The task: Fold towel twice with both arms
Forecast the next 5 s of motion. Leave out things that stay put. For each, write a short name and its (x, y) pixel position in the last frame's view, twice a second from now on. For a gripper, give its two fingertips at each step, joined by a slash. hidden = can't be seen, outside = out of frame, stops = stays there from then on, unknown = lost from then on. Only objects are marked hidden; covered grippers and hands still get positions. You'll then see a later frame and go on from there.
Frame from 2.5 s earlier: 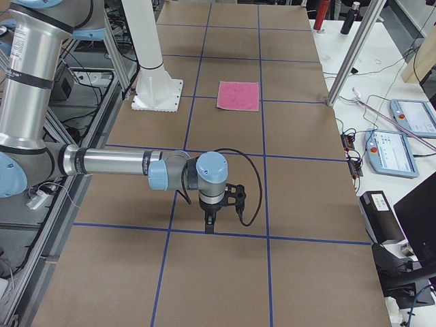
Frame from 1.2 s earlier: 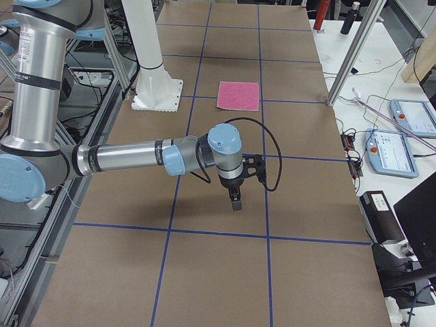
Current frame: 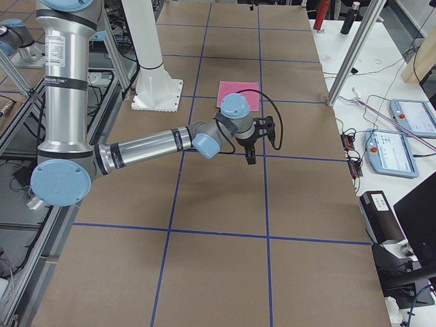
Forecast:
robot's left gripper: (255, 6)/(251, 10) (253, 19)/(250, 22) (251, 36)/(251, 39) (244, 49)/(250, 50) (237, 63)/(245, 62) (235, 65)/(243, 64) (235, 65)/(243, 64) (234, 65)/(243, 64) (234, 65)/(243, 65) (234, 65)/(243, 65) (232, 68)/(240, 67)
robot's right gripper: (252, 143)/(254, 162) (250, 117)/(247, 134) (243, 104)/(236, 119) (238, 94)/(227, 107) (232, 91)/(221, 102) (227, 94)/(217, 104) (223, 101)/(214, 109) (222, 103)/(215, 109) (221, 104)/(217, 108) (220, 105)/(218, 107) (220, 104)/(220, 105)

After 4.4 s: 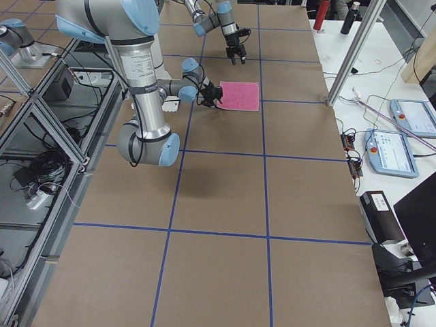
robot's left gripper: (234, 65)/(243, 65) (233, 66)/(241, 66) (223, 74)/(231, 74) (219, 79)/(225, 79) stops

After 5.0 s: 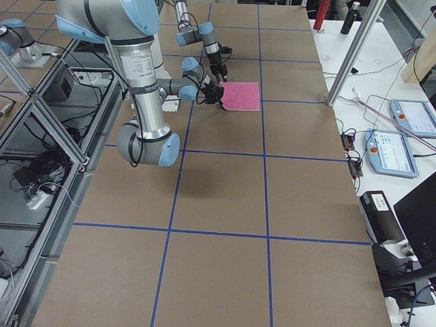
robot's left gripper: (219, 82)/(225, 82) (219, 82)/(225, 83) (220, 82)/(226, 83) (221, 83)/(226, 84) (222, 83)/(226, 83) (222, 83)/(224, 84) (222, 83)/(224, 83) (222, 83)/(223, 83) (223, 81)/(223, 82) (220, 74)/(220, 74) (221, 72)/(221, 72)
robot's right gripper: (222, 104)/(222, 104) (222, 104)/(222, 104) (222, 104)/(222, 104) (222, 104)/(222, 104) (222, 104)/(222, 104) (222, 104)/(222, 104) (222, 104)/(222, 104) (222, 104)/(222, 104) (222, 101)/(222, 101) (218, 94)/(218, 94) (220, 94)/(220, 94)

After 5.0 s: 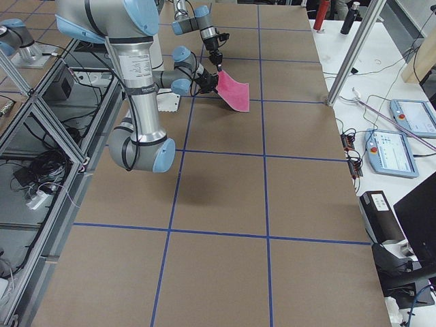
robot's left gripper: (220, 72)/(221, 72) (227, 74)/(227, 74) (234, 78)/(234, 78) (237, 77)/(237, 77) (239, 77)/(239, 77) (239, 79)/(239, 79) (239, 79)/(242, 80) (237, 76)/(244, 77) (238, 80)/(245, 81) (239, 84)/(247, 86) (244, 83)/(252, 85)
robot's right gripper: (219, 94)/(219, 94) (230, 98)/(230, 98) (236, 99)/(236, 99) (240, 100)/(240, 100) (242, 101)/(242, 101) (242, 102)/(242, 102) (246, 99)/(243, 102) (252, 92)/(243, 104) stops

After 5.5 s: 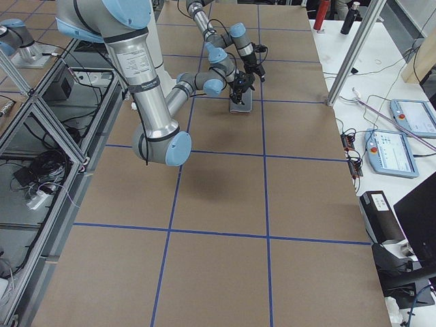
robot's left gripper: (254, 80)/(263, 81) (250, 77)/(257, 78) (242, 66)/(248, 66) (237, 70)/(242, 70) (230, 79)/(235, 80) (232, 81)/(236, 82) stops
robot's right gripper: (253, 91)/(244, 104) (252, 92)/(244, 105) (256, 101)/(248, 114) (260, 109)/(254, 123) (261, 122)/(260, 137) stops

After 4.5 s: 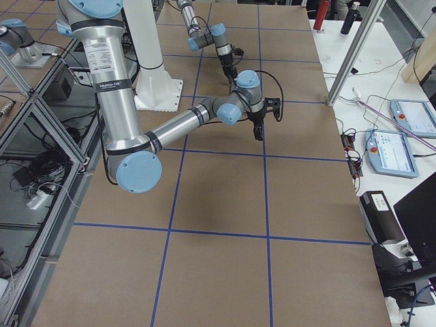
pink and grey towel: (240, 97) (240, 97) (240, 96) (240, 93) (240, 91) (240, 88) (239, 85) (239, 87) stops
robot's left gripper: (231, 83)/(235, 84) (232, 84)/(235, 85) (233, 84)/(235, 84) (236, 83)/(236, 83) (241, 72)/(241, 72) (243, 63)/(243, 63) (238, 72)/(238, 72) (238, 82)/(239, 82) (240, 88)/(240, 88) (240, 87)/(241, 89) (241, 77)/(242, 83)
robot's right gripper: (261, 124)/(261, 139) (261, 124)/(261, 139) (262, 124)/(261, 139) (262, 124)/(261, 139) (262, 124)/(261, 140) (262, 125)/(261, 140) (262, 125)/(261, 140) (262, 125)/(261, 140) (262, 125)/(261, 140) (262, 125)/(261, 140) (266, 133)/(266, 149)

